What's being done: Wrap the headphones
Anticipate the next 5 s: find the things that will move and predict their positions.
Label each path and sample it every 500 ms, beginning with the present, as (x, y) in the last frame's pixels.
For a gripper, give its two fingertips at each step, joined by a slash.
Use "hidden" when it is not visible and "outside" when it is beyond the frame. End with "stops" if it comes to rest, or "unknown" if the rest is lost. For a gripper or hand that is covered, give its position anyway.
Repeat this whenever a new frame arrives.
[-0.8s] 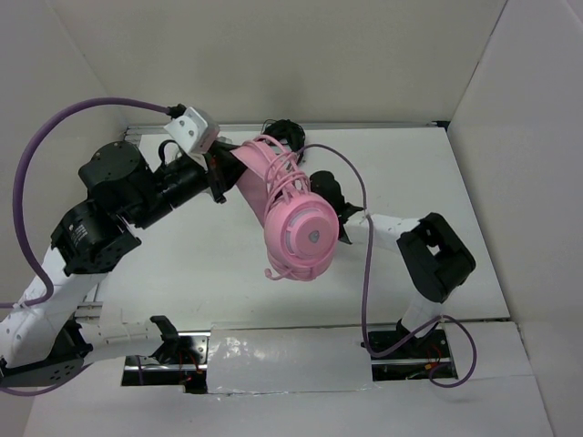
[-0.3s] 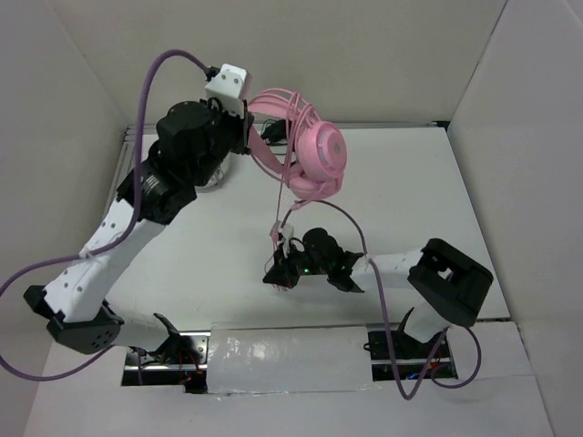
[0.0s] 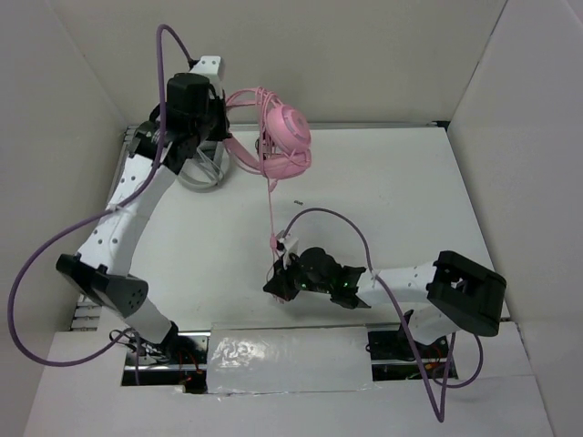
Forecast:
pink headphones: (275, 138) (259, 141) (248, 147) (267, 172) (299, 221) (310, 239) (309, 244) (303, 248) (303, 247) (301, 244) (297, 243)
robot's left gripper: (223, 120)/(226, 121) (206, 151)/(209, 150) (188, 159)/(190, 158) (218, 173)/(220, 172) (260, 214)/(262, 214) (282, 223)/(284, 224) (273, 225)/(275, 225) (266, 235)/(268, 236) (267, 240)/(269, 240) (262, 242)/(264, 242) (259, 238)/(269, 237)
robot's right gripper: (265, 287)/(265, 286) (289, 288)/(289, 288) (303, 278)/(303, 278) (319, 244)/(320, 244) (332, 210)/(333, 210) (343, 189)/(344, 189) (319, 213)/(320, 213) (309, 228)/(310, 228) (309, 227)/(311, 227) (312, 226)/(316, 226) (312, 223)/(323, 225)

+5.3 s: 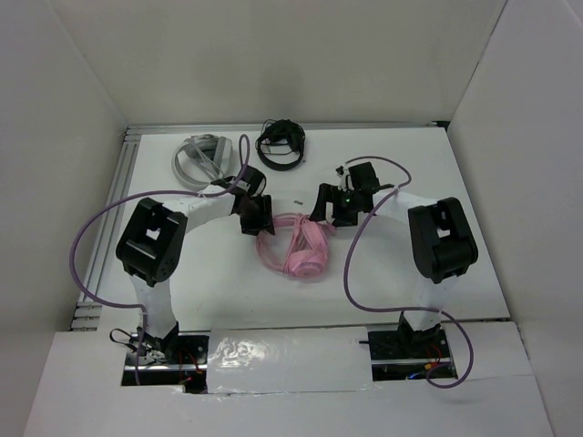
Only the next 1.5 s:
robot's left gripper: (260, 234)/(275, 232) (259, 220)/(283, 215) (242, 200)/(271, 196) (205, 237)/(234, 227)
robot's right gripper: (310, 220)/(332, 225) (319, 220)/(343, 224) (339, 188)/(366, 192) (398, 204)/(425, 222)

